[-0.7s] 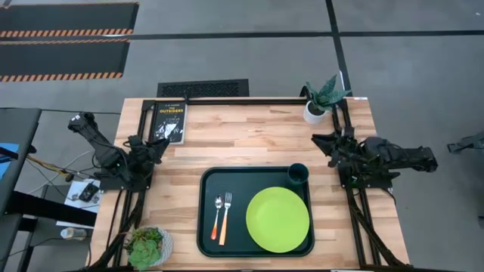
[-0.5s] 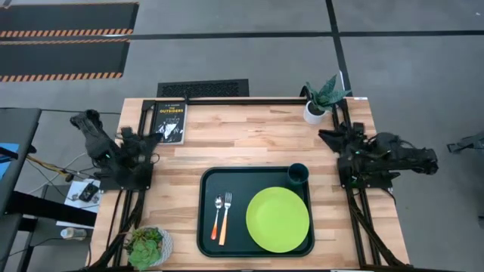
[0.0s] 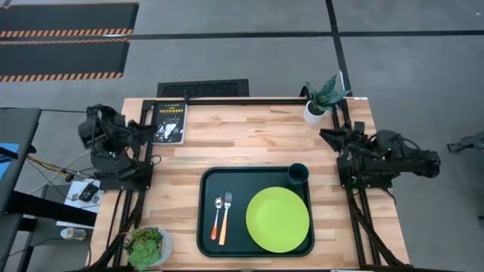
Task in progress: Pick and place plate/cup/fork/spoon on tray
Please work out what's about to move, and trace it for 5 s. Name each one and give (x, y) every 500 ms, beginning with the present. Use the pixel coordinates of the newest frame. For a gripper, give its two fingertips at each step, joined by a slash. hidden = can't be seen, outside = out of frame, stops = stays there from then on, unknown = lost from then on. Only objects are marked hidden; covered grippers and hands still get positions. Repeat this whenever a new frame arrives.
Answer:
robot's left gripper: (157, 125)/(159, 128) (167, 156)/(165, 160) (165, 164)/(162, 170) (138, 196)/(129, 205) (129, 210)/(118, 217) (141, 206)/(132, 214) (160, 188)/(153, 197) (172, 182)/(166, 191) (181, 176)/(176, 185) (185, 164)/(183, 173) (188, 159)/(187, 168)
robot's right gripper: (320, 133)/(321, 129) (317, 136)/(317, 132) (319, 131)/(319, 128) (317, 134)/(317, 131) (320, 132)/(320, 129) (304, 151)/(303, 147) (307, 157)/(306, 153) (304, 165)/(303, 160) (303, 160)/(303, 155) stops

